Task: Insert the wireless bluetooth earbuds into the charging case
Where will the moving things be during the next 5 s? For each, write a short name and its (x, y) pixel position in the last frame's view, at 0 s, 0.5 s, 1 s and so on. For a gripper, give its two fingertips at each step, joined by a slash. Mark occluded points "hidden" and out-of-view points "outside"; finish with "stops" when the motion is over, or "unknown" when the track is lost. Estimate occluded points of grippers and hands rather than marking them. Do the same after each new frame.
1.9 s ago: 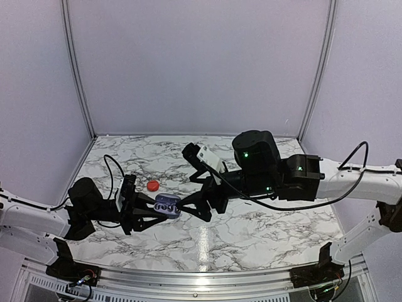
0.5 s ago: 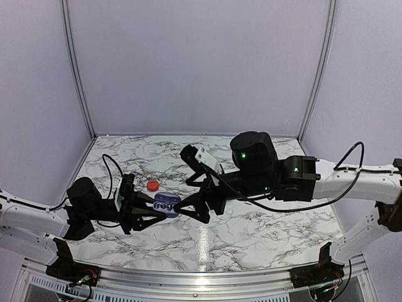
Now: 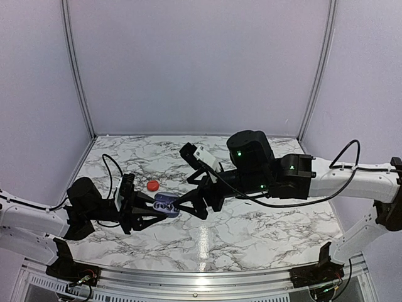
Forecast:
robot's right gripper: (175, 204)/(189, 181) (175, 206)/(188, 183) (175, 209)/(189, 186) (170, 207)/(182, 184) (167, 206)/(182, 185) (168, 209)/(181, 187) (170, 208)/(180, 184) (173, 202)/(185, 180) (175, 209)/(187, 187) (174, 211)/(184, 189) (174, 207)/(186, 186)

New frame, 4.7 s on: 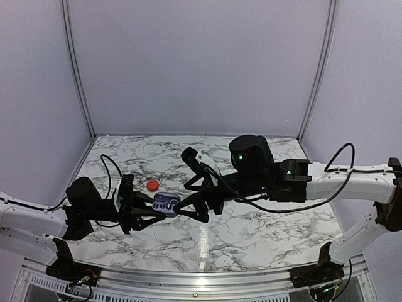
robot's right gripper: (175, 209)/(186, 187) (174, 207)/(186, 186) (175, 210)/(184, 190) (184, 214)/(189, 190) (181, 209)/(182, 186) (181, 213)/(182, 201) (180, 211)/(180, 204) (179, 210)/(179, 210) (178, 211)/(178, 210) (176, 214)/(176, 213) (174, 212)/(174, 212)

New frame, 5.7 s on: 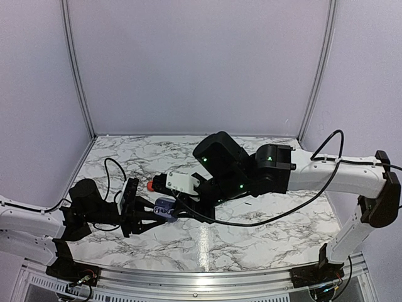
purple charging case: (166, 209) (167, 207) (168, 206) (169, 207) (170, 210) (170, 210) (171, 211) (173, 212) stops
purple earbud: (170, 214) (171, 211) (173, 209) (173, 211) (174, 214) (174, 214) (175, 215) (177, 215) stops
purple earbud: (160, 210) (160, 208) (161, 207) (163, 208) (163, 211) (163, 211) (165, 212) (166, 213) (168, 215) stops
robot's left gripper: (166, 212)/(165, 220) (166, 208)/(166, 217) (168, 208)/(167, 217) (169, 209)/(168, 218) (169, 212)/(168, 221) (169, 212)/(168, 221) (170, 213)/(169, 222) (172, 213)/(171, 223) stops
robot's right gripper: (173, 216)/(174, 210) (172, 217)/(174, 205) (170, 208)/(172, 200) (171, 205)/(172, 204) (172, 210)/(172, 210) (172, 212)/(173, 208) (176, 211)/(176, 206) (178, 219)/(178, 214) (176, 215)/(176, 208) (180, 214)/(180, 211) (180, 217)/(180, 215)

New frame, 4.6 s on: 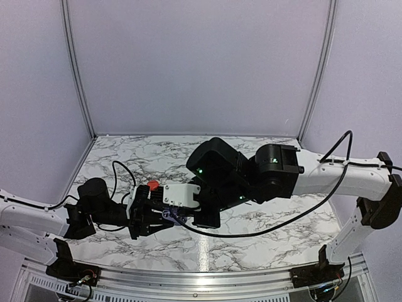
purple charging case: (175, 213) (175, 214) (176, 215) (176, 217) (174, 218) (173, 212) (173, 211) (175, 211) (170, 194) (171, 177) (177, 184)
robot's left gripper: (173, 215)/(173, 224) (173, 216)/(173, 226) (173, 216)/(173, 226) (173, 219)/(173, 228) (171, 219)/(171, 228) (171, 214)/(172, 223) (172, 213)/(172, 222) (173, 208)/(173, 217) (169, 197)/(172, 203) (166, 180)/(171, 181) (175, 186)/(180, 186)
robot's right gripper: (180, 215)/(180, 212) (180, 218)/(180, 215) (181, 218)/(181, 217) (181, 223)/(181, 222) (178, 224)/(178, 222) (178, 211)/(180, 200) (189, 184)/(194, 173) (178, 204)/(182, 192) (189, 194)/(195, 179) (211, 167)/(231, 143) (211, 172)/(231, 150)

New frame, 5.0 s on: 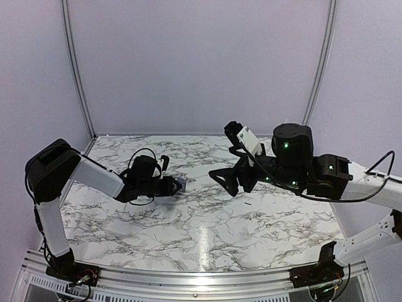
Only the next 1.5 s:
robot's left gripper: (175, 187)/(180, 186) (167, 190)/(181, 188) (149, 154)/(172, 153) (112, 158)/(135, 153)
robot's right gripper: (211, 173)/(231, 150) (212, 178)/(230, 162) (223, 166)/(240, 161) (236, 176)/(254, 173)

